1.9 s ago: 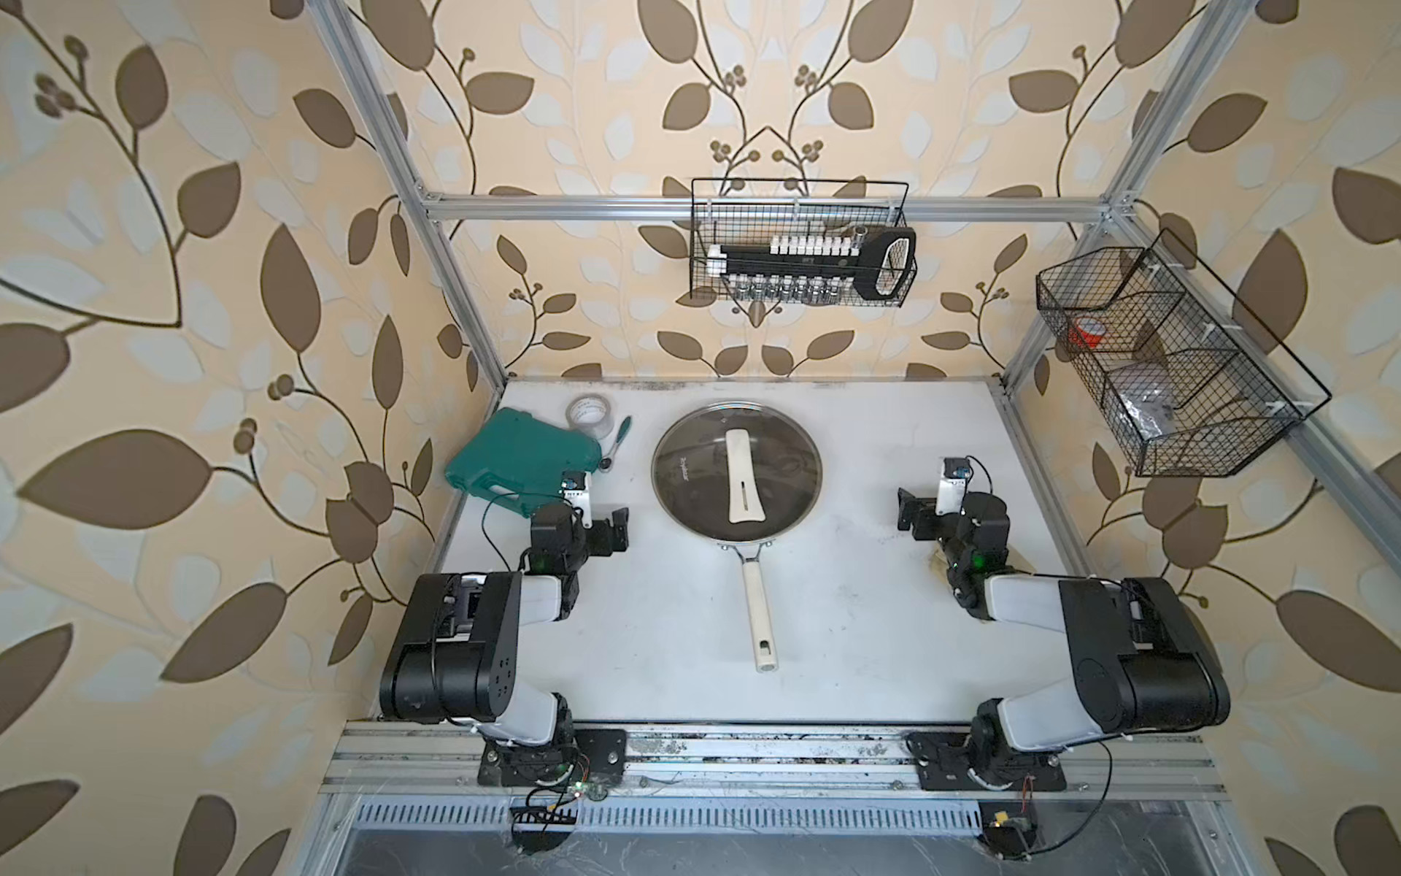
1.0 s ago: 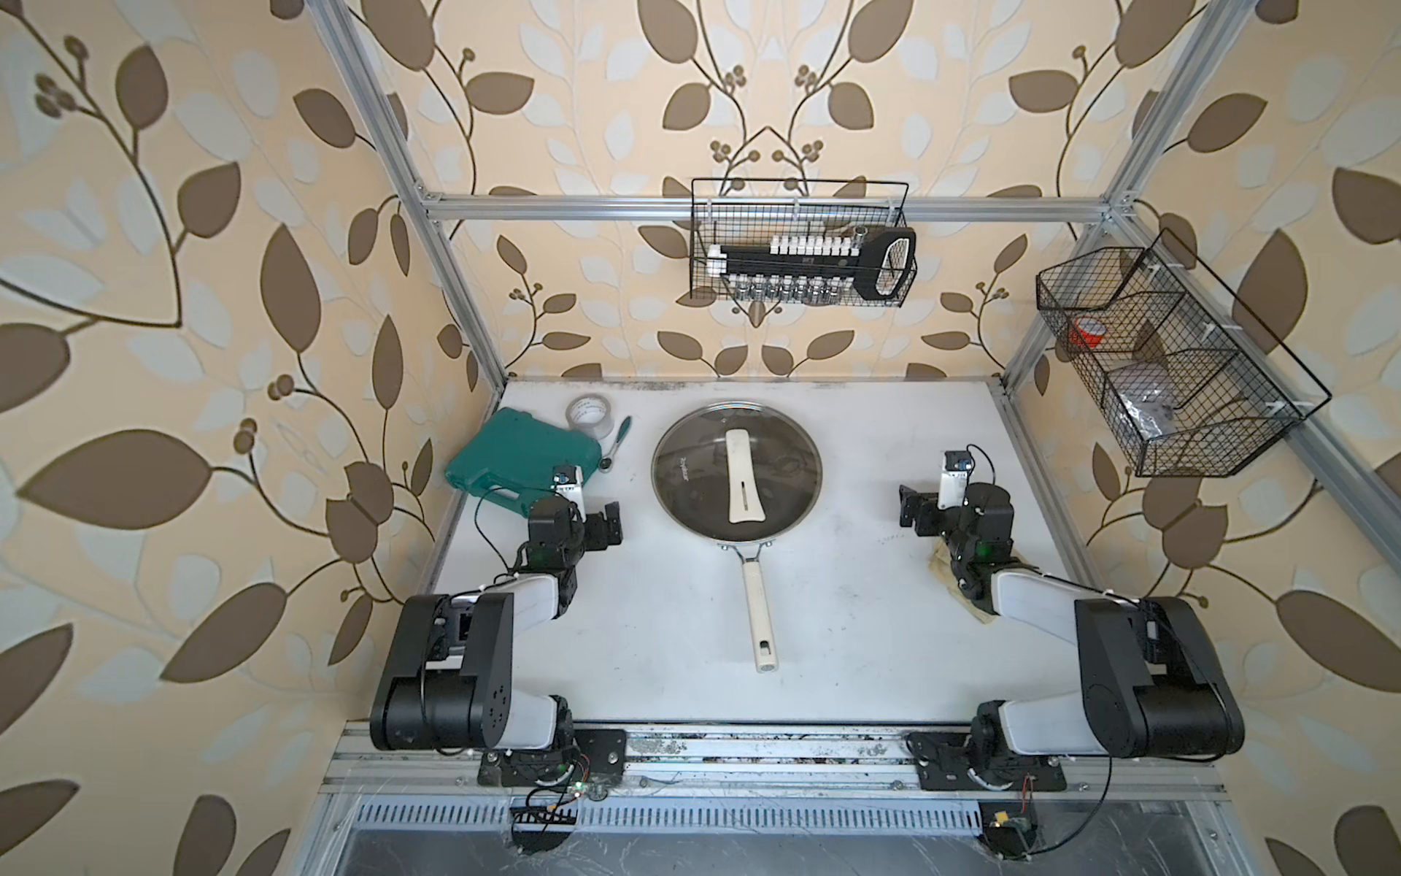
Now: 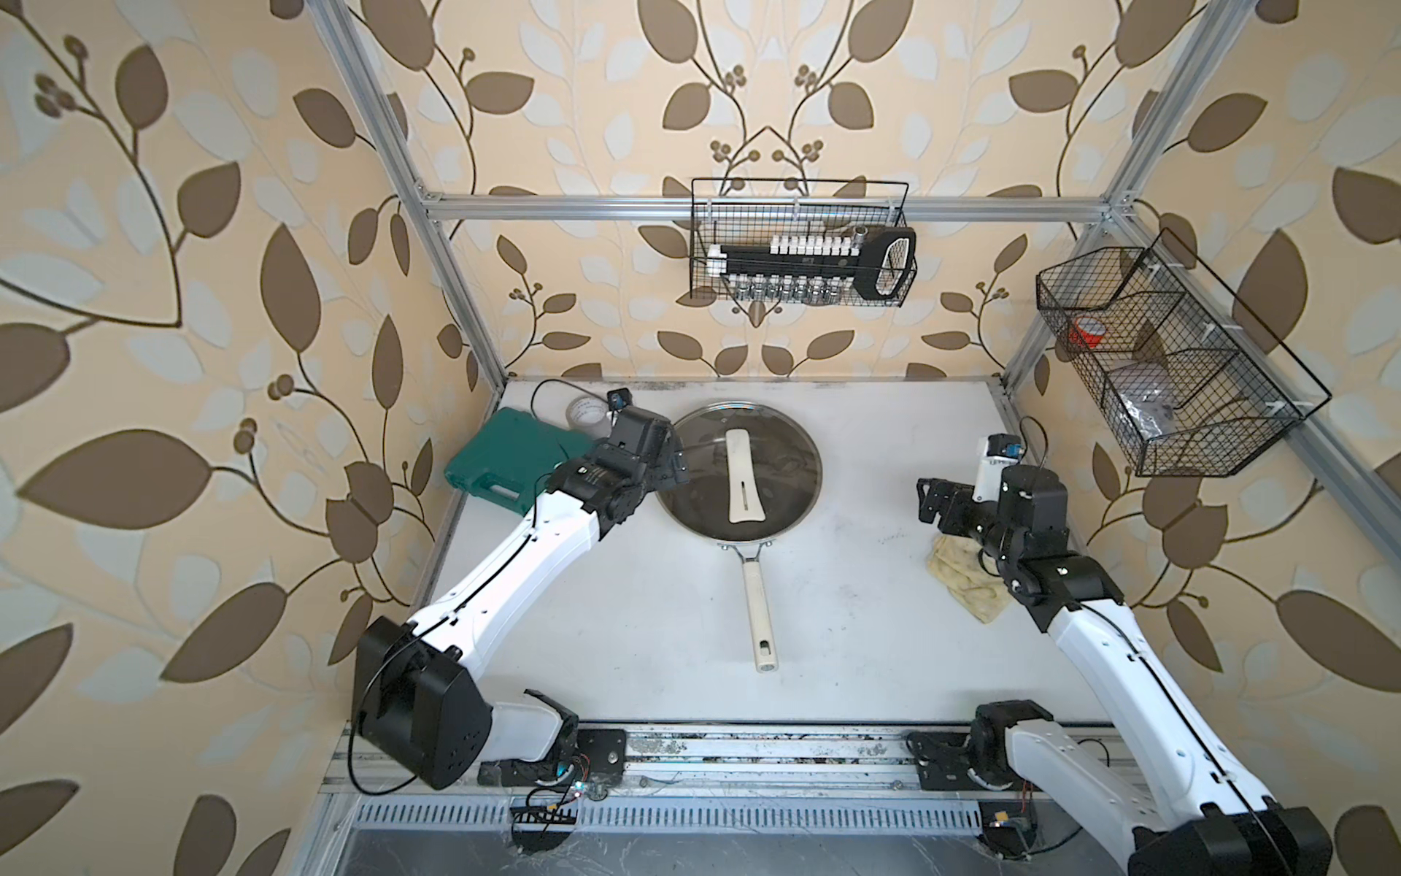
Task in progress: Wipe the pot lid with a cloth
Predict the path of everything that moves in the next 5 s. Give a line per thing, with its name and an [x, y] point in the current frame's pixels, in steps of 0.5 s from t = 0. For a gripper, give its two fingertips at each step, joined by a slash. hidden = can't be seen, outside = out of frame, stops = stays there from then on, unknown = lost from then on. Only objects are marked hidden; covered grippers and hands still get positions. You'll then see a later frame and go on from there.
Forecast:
glass pot lid with cream handle: [738, 471] [738, 471] [738, 471] [738, 471] [738, 471] [738, 471] [740, 469] [751, 456] [762, 456] [777, 429] [783, 420]
robot's left gripper: [617, 468]/[675, 456] [702, 454]/[758, 457] [721, 452]/[767, 451] [719, 462]/[751, 458] [724, 469]/[749, 467] [726, 467]/[747, 466] [727, 460]/[749, 462] [729, 449]/[752, 446] [734, 460]/[752, 449] [747, 436]/[761, 422] [755, 427]/[767, 413]
robot's right gripper: [919, 483]/[974, 493] [893, 518]/[943, 519] [889, 522]/[938, 522] [890, 525]/[939, 525] [890, 526]/[940, 526] [891, 525]/[941, 526] [891, 520]/[940, 527] [907, 514]/[957, 531] [938, 523]/[991, 553] [957, 535]/[1005, 569] [956, 559]/[983, 576]

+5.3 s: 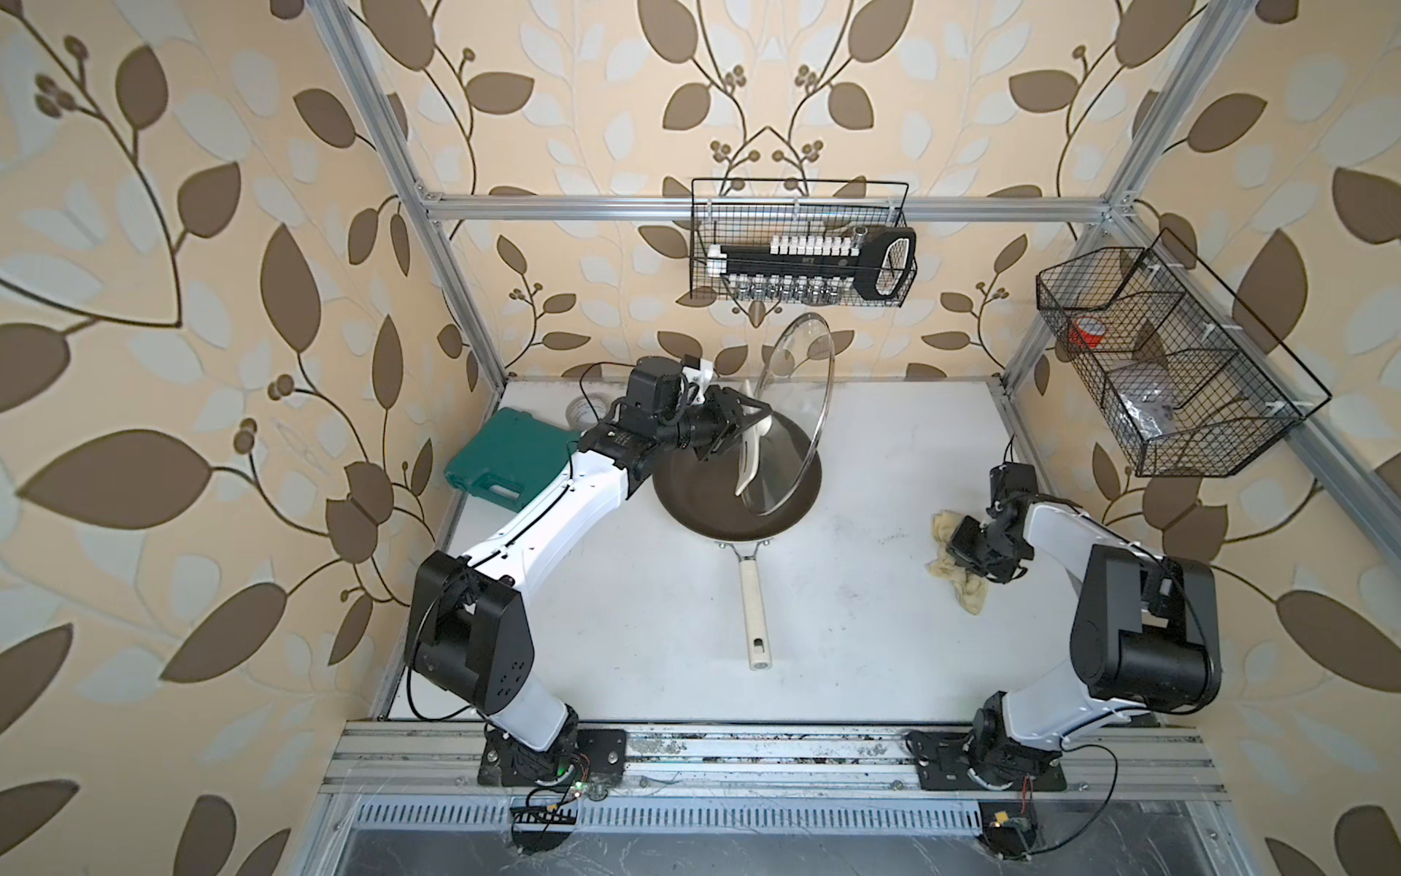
glass pot lid with cream handle: [786, 414] [784, 418] [799, 407] [806, 396] [816, 401] [822, 394] [818, 382] [823, 379] [827, 386] [827, 375] [828, 372]
pale yellow cloth: [963, 561] [922, 504] [867, 440] [823, 427] [843, 371] [849, 365] [837, 350] [846, 315] [855, 370] [837, 408] [833, 414]
robot's left gripper: [756, 423]/[768, 408] [755, 429]/[765, 411] [776, 417]/[781, 398] [787, 408]/[789, 388] [798, 413]/[799, 393] [805, 405]/[806, 385] [804, 400]/[804, 381] [803, 397]/[803, 378] [808, 404]/[808, 384] [812, 389]/[812, 368] [813, 388]/[812, 367]
robot's right gripper: [958, 563]/[961, 565] [922, 509]/[924, 510] [864, 448]/[866, 449] [815, 435]/[816, 435] [837, 355]/[838, 355] [844, 384]/[846, 385] [820, 359]/[821, 359] [829, 321]/[830, 321] [851, 374]/[853, 374] [821, 425]/[822, 425] [840, 418]/[842, 419]

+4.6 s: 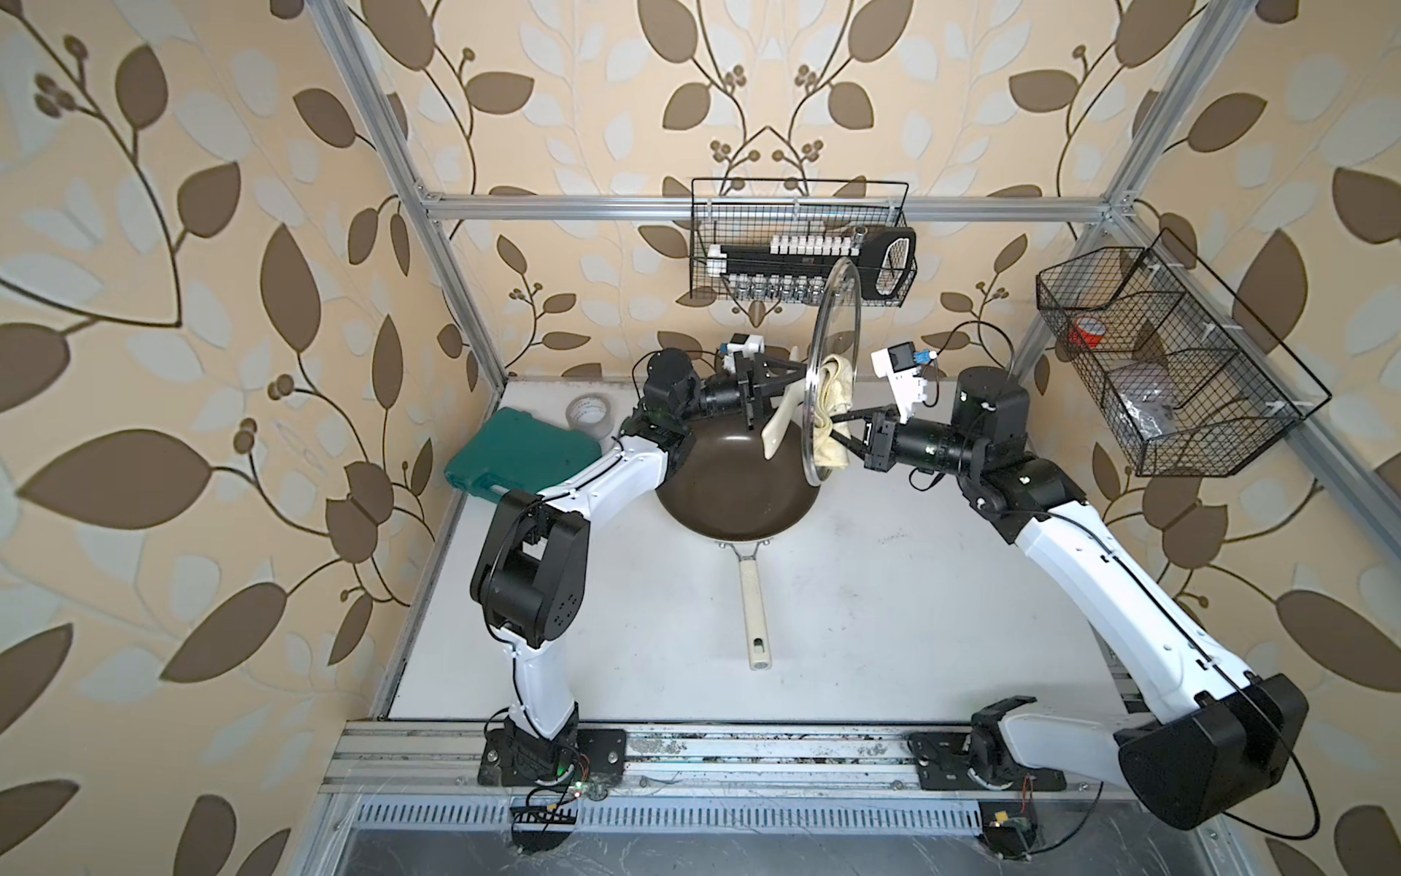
pale yellow cloth: [832, 414] [833, 414] [833, 414] [834, 409] [835, 399] [839, 433] [835, 381] [839, 347] [846, 331] [859, 394] [840, 395]
robot's right gripper: [821, 423]/[823, 422] [848, 418]/[850, 419] [836, 438]/[838, 438] [825, 402]/[827, 402] [821, 426]/[822, 425] [828, 456]/[830, 457] [817, 384]/[819, 384] [808, 401]/[809, 399] [841, 325]/[843, 325] [852, 406]/[854, 406] [813, 442]/[815, 442]

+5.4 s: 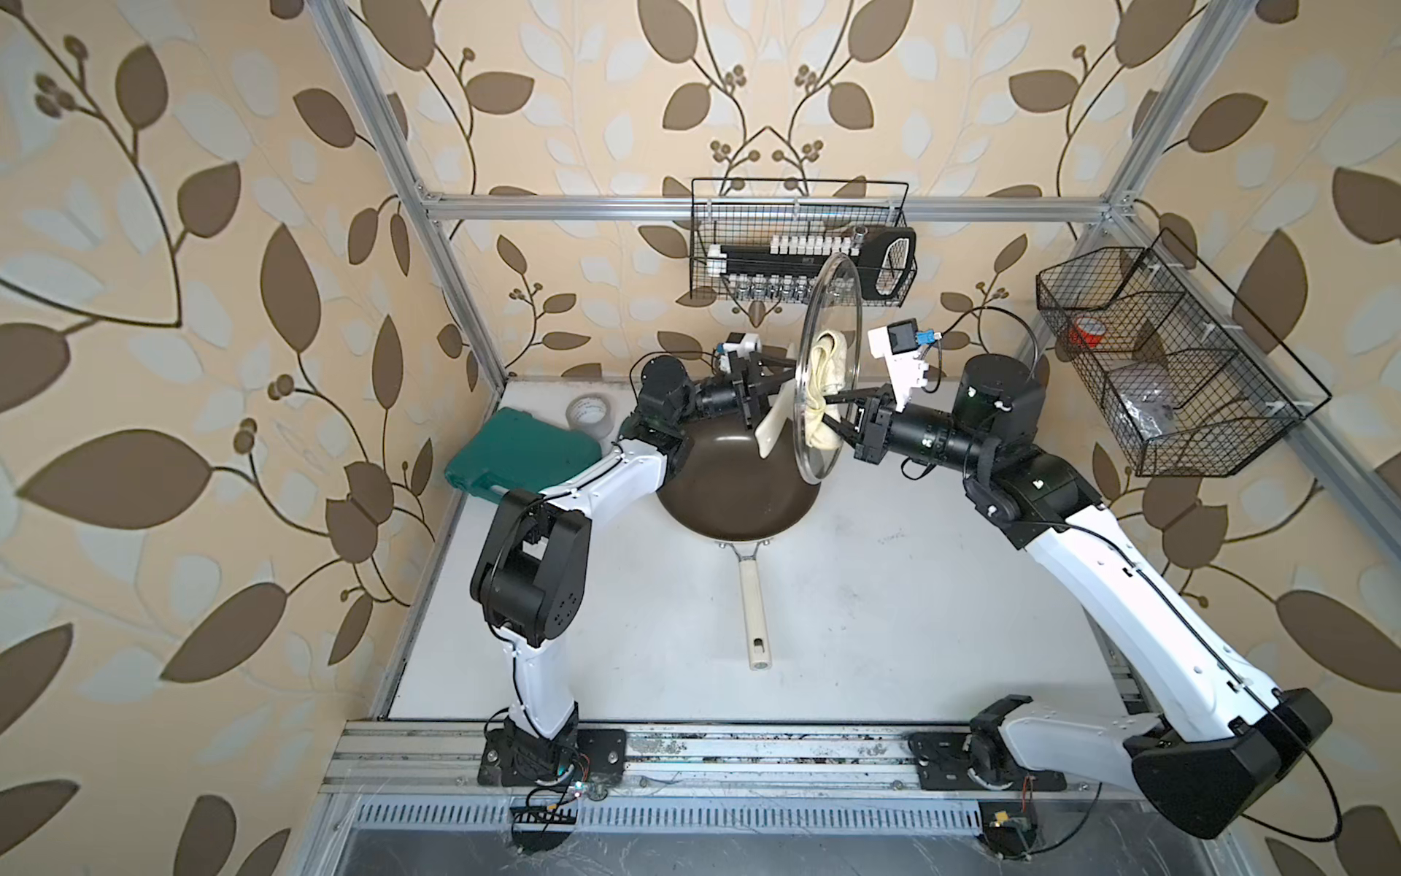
glass pot lid with cream handle: [825, 370] [829, 375] [830, 387] [812, 421] [798, 440] [786, 453] [773, 440] [777, 447] [799, 463] [800, 466] [781, 442]
pale yellow cloth: [825, 390] [839, 431] [843, 375] [894, 359] [868, 391] [821, 431] [801, 475] [834, 427] [782, 396] [771, 385] [825, 402]
robot's left gripper: [810, 386]/[807, 366] [811, 390]/[809, 369] [813, 401]/[812, 381] [792, 432]/[802, 416] [754, 441]/[778, 444] [761, 444]/[785, 453] [746, 436]/[772, 436] [758, 440]/[782, 450] [777, 443]/[792, 467] [785, 451]/[792, 478] [764, 429]/[782, 450]
robot's right gripper: [808, 404]/[809, 403] [834, 455]/[836, 455] [833, 378]/[835, 378] [888, 366]/[890, 366] [846, 403]/[849, 402] [829, 445]/[832, 444] [792, 486]/[795, 484] [841, 442]/[843, 441] [796, 403]/[799, 401] [759, 409]/[761, 407] [853, 410]/[856, 409]

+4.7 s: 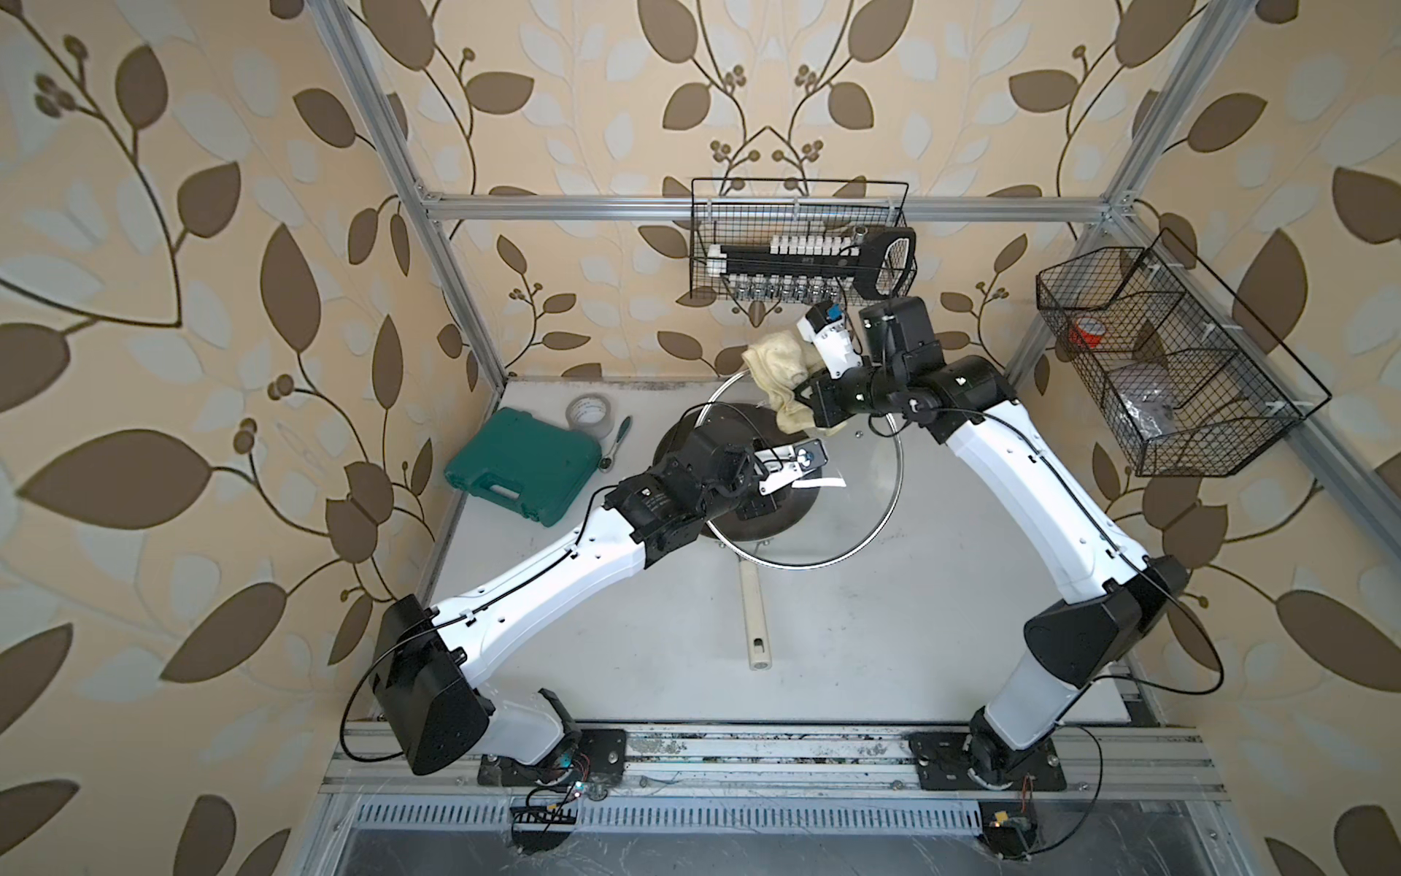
glass pot lid with cream handle: [799, 466] [775, 427] [780, 409] [803, 439] [804, 459] [788, 445] [786, 441] [790, 442] [794, 447] [796, 462] [781, 449]
pale yellow cloth: [784, 381] [830, 423] [801, 462] [834, 396] [774, 390] [826, 392] [847, 395] [852, 400] [837, 401] [775, 398] [830, 419]
robot's left gripper: [781, 448]/[791, 474] [754, 414]/[777, 429] [744, 399]/[771, 406] [781, 426]/[798, 448] [793, 447]/[797, 474] [775, 437]/[789, 461] [740, 408]/[766, 413] [748, 404]/[774, 409] [782, 435]/[798, 458] [788, 451]/[795, 477] [770, 443]/[784, 467]
robot's right gripper: [795, 394]/[798, 393] [836, 441]/[839, 440] [802, 477]/[804, 475] [852, 407]/[855, 406] [770, 404]/[772, 403] [833, 397]/[836, 396] [824, 464]/[826, 462] [827, 461]/[829, 459] [854, 406]/[857, 405] [773, 413]/[775, 411] [850, 403]/[853, 402]

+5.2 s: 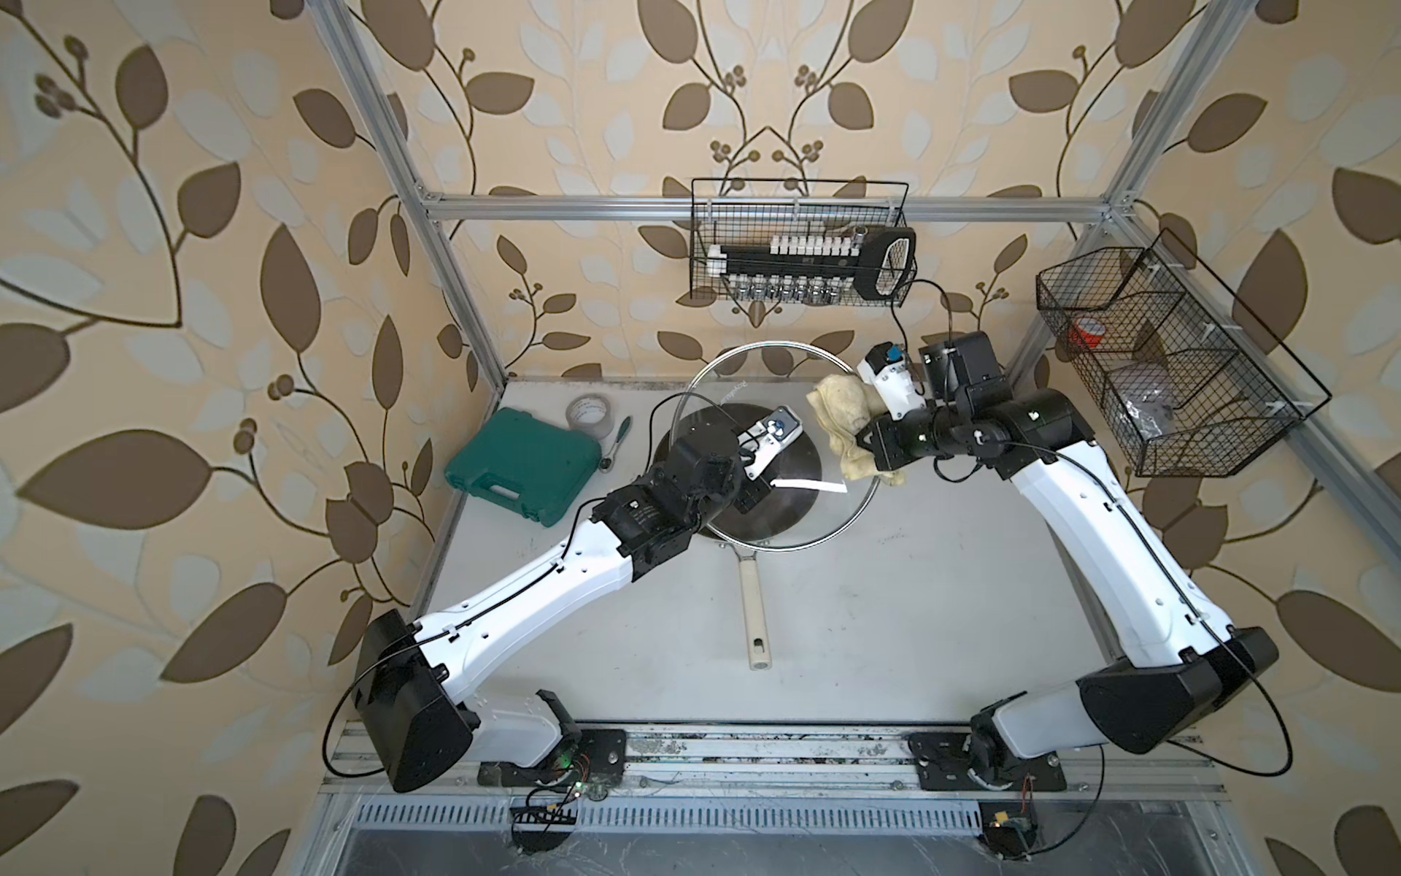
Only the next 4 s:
glass pot lid with cream handle: [775, 445] [776, 456] [777, 466] [777, 477] [771, 480] [754, 477] [738, 473] [746, 473] [750, 472]
pale yellow cloth: [852, 427] [840, 428] [828, 429] [804, 424] [802, 436] [857, 485] [913, 534] [899, 536] [888, 548]
robot's left gripper: [759, 433]/[778, 454] [736, 412]/[761, 421] [757, 446]/[775, 467] [766, 470]/[776, 496] [740, 459]/[759, 479] [720, 453]/[744, 466] [717, 458]/[741, 471] [731, 468]/[753, 479] [735, 456]/[758, 467]
robot's right gripper: [856, 440]/[859, 439] [807, 512]/[809, 510] [859, 474]/[862, 473] [787, 439]/[790, 437] [835, 430]/[839, 429] [942, 507]/[945, 508] [908, 539]/[911, 540] [898, 533]/[901, 534] [881, 548]/[897, 553]

